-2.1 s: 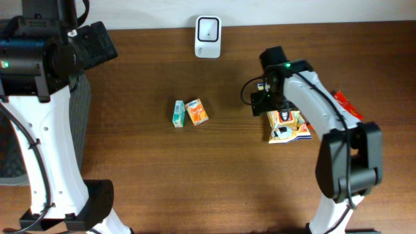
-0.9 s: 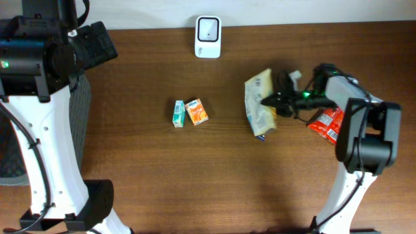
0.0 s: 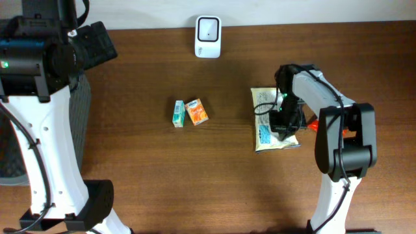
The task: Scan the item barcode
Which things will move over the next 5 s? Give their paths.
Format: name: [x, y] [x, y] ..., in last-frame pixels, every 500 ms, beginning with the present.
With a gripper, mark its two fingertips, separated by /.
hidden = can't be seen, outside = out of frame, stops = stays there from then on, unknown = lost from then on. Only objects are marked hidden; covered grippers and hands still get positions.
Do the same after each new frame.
orange tissue pack: [196, 112] [196, 112] [196, 112] [197, 112] [207, 119] [218, 124] [225, 124] [233, 124] stops
teal tissue pack: [179, 114] [179, 114] [179, 114] [179, 114] [179, 114] [179, 114] [179, 114] [179, 114] hidden [165, 114] [190, 120]
right gripper: [278, 135]/[285, 138] [274, 114]/[292, 114] [248, 92]/[276, 95] [211, 96]/[226, 106] [209, 112]/[211, 126] [221, 115]/[229, 126] [226, 109]/[244, 118] [231, 104]/[258, 110] [181, 121]/[198, 121] [159, 113]/[166, 122] [188, 114]/[198, 122]

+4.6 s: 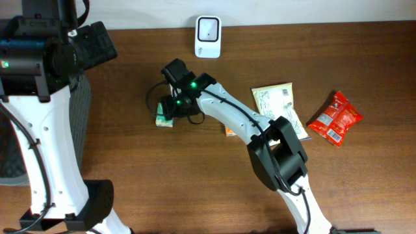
orange tissue pack: [233, 124] [233, 124] [244, 124] stops
teal tissue pack: [165, 114] [196, 122] [225, 121] [226, 121] [224, 120] hidden hidden hidden hidden hidden [389, 125]
right gripper: [163, 104]/[168, 119] [194, 117]/[205, 122] [225, 118]/[238, 120] [224, 119]/[237, 120] [220, 120]/[234, 121] [214, 58]/[220, 65] [207, 39]/[213, 48] [234, 45]/[241, 54] [367, 75]/[372, 81] [410, 117]/[415, 120] outside

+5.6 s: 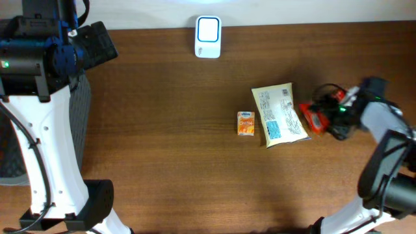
pale yellow snack bag: [279, 115] [270, 112] [270, 112] [220, 116] stops
orange tissue pack: [246, 124] [242, 123] [242, 123] [192, 124] [192, 124] [191, 124] stops
red candy bag: [323, 112] [322, 107] [322, 107] [263, 116] [263, 116] [265, 129] [280, 121] [296, 114] [323, 104] [272, 92] [280, 112]
right gripper: [313, 107]/[330, 129] [273, 91]/[304, 107] [317, 86]/[343, 103] [254, 104]/[281, 110] [267, 104]/[274, 105] [274, 130]/[283, 131] [286, 119]/[295, 119] [299, 107]/[307, 107] [308, 93]/[316, 95] [261, 112]/[265, 122] [276, 91]/[300, 93]

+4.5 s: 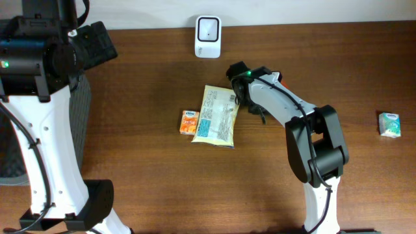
red candy bag: [272, 92] [280, 112] [280, 115] [278, 121] [277, 116] [259, 89] [255, 83] [255, 82] [222, 23] [208, 33] [329, 40]
right gripper: [261, 112]/[265, 122] [276, 91]/[300, 93] [268, 112]/[297, 109] [271, 112]/[298, 109] [273, 111]/[286, 110] [250, 75]/[265, 76] [248, 80]/[264, 80] [250, 85]/[262, 85] [220, 31]/[226, 33] [205, 39]/[212, 40] [325, 43]/[333, 47]

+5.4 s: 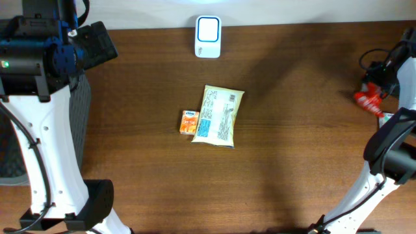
pale yellow snack bag: [218, 116] [218, 116] [218, 116] [224, 116] [241, 113] [274, 105] [301, 99] [304, 99] [310, 95] [275, 87] [240, 79]
red candy bag: [369, 98] [374, 95] stops
right gripper: [368, 82]/[376, 87] [295, 89]/[313, 94] [228, 110]/[251, 114] [231, 120]/[243, 122] [243, 121]/[250, 120] [253, 112]/[264, 112] [258, 108]/[275, 106] [261, 114]/[279, 110] [277, 106]/[287, 110] [265, 82]/[272, 86] [252, 59]/[256, 62]

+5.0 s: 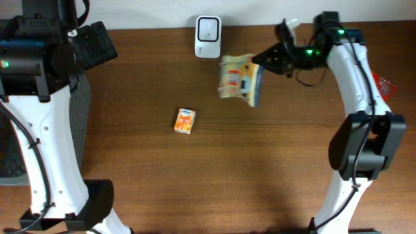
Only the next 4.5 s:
pale yellow snack bag: [240, 79] [250, 91] [260, 102] [270, 113] [272, 115] [271, 117] [242, 74] [233, 62] [223, 49] [216, 39]
right gripper: [252, 59]/[256, 62] [268, 75]/[272, 79] [283, 91]/[288, 95] [298, 107]/[304, 111] [273, 102]/[280, 102] [265, 116]/[281, 117] [239, 73]/[246, 77] [231, 62]/[237, 67] [222, 50]/[228, 57] [215, 41]/[221, 49]

